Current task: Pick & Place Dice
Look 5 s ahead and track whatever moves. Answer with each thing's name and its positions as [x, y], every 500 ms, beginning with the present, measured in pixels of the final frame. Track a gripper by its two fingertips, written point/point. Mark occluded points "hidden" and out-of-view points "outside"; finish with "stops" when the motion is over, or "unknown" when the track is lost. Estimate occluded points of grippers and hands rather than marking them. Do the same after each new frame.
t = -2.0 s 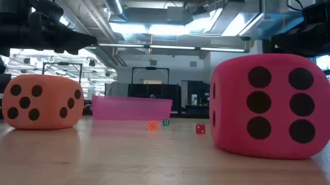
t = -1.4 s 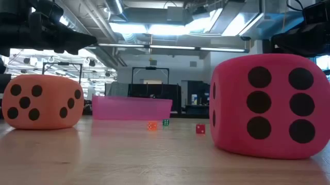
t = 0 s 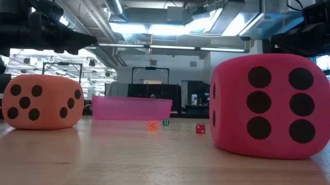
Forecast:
robot's left gripper: [97, 47]/[97, 47] [97, 47]/[97, 47] [97, 47]/[97, 47] [97, 47]/[97, 46] [97, 32]/[96, 31] [101, 21]/[99, 16] [111, 30]/[106, 19] [116, 38]/[112, 28] [117, 39]/[113, 30] [117, 50]/[106, 38] [112, 46]/[94, 29]
robot's right gripper: [277, 39]/[275, 40] [277, 39]/[275, 40] [277, 39]/[275, 40] [277, 39]/[275, 40] [277, 39]/[275, 40] [278, 29]/[276, 30] stops

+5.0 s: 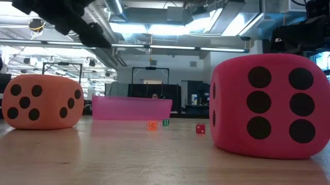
large orange foam die: [43, 102] [43, 102] [43, 102] [44, 102] [44, 102] [43, 102] [46, 102] [48, 102] [48, 102] [52, 101] [56, 99]
robot's left gripper: [112, 46]/[94, 29] [89, 66]/[68, 53] [75, 79]/[53, 69] [81, 67]/[54, 56] [75, 80]/[47, 71] [79, 67]/[49, 59] [73, 75]/[47, 68] [71, 78]/[50, 72] [67, 85]/[52, 79] [74, 89]/[63, 83] [80, 83]/[67, 77]

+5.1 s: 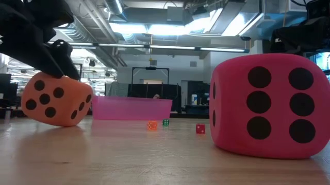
large orange foam die: [57, 99] [59, 98] [47, 100] [39, 102] [39, 102] [39, 102] [39, 102] [39, 101] [40, 100] stops
robot's left gripper: [82, 82]/[69, 76] [84, 81]/[72, 74] [91, 74]/[80, 67] [94, 65]/[88, 59] [89, 65]/[82, 49] [64, 65]/[69, 43] [38, 76]/[46, 68] [34, 86]/[44, 82] [41, 88]/[51, 86] [44, 87]/[60, 83] [42, 88]/[59, 83]

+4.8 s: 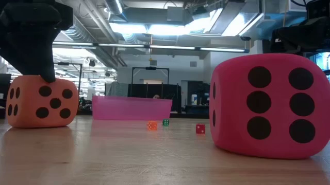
large orange foam die: [42, 101] [42, 101] [42, 102] [64, 85] [83, 76] [97, 80] [111, 83] [111, 85] [110, 87] [109, 92] [113, 92]
robot's left gripper: [41, 88]/[58, 83] [39, 89]/[62, 84] [34, 96]/[55, 94] [45, 92]/[63, 89] [98, 58]/[111, 57] [111, 69]/[122, 75] [105, 78]/[113, 83] [105, 81]/[111, 85] [106, 83]/[111, 86] [105, 88]/[111, 92] [108, 89]/[113, 92]
robot's right gripper: [278, 31]/[276, 31] [278, 31]/[276, 32] [278, 31]/[276, 31] [278, 31]/[276, 31] [278, 31]/[276, 31] [278, 31]/[276, 31] [278, 31]/[276, 31] [278, 31]/[276, 31] [278, 31]/[276, 31] [284, 22]/[282, 23] outside

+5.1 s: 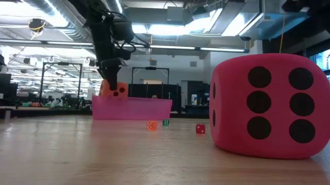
large orange foam die: [113, 92] [115, 91] [117, 90] [123, 89] [142, 85] [147, 98] [150, 95] [133, 101] [123, 105] stops
robot's left gripper: [108, 88]/[114, 91] [108, 86]/[115, 90] [111, 87]/[116, 89] [118, 85]/[123, 86] [136, 81]/[144, 79] [140, 92]/[150, 90] [142, 89]/[152, 87] [141, 82]/[152, 82] [128, 61]/[137, 59] [120, 54]/[128, 50] [115, 64]/[120, 62]
robot's right gripper: outside [236, 9]/[236, 11] [163, 48]/[163, 49] [132, 66]/[132, 66] [138, 69]/[138, 69] [145, 81]/[145, 81] [148, 81]/[148, 81] [152, 78]/[152, 78] [168, 57]/[168, 57] [202, 53]/[202, 53] [238, 70]/[239, 69]

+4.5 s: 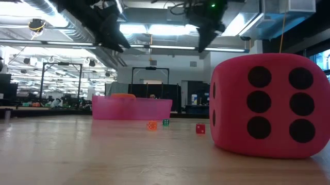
robot's left gripper: [120, 54]/[128, 50] [115, 64]/[120, 62] [115, 64]/[121, 62] [115, 63]/[121, 61] [118, 59]/[124, 56] stops
robot's right gripper: [202, 53]/[202, 53] [238, 70]/[239, 69] [236, 82]/[238, 80] [232, 83]/[231, 83] [241, 79]/[231, 85] [247, 89]/[234, 90] [246, 90]/[233, 91] stops

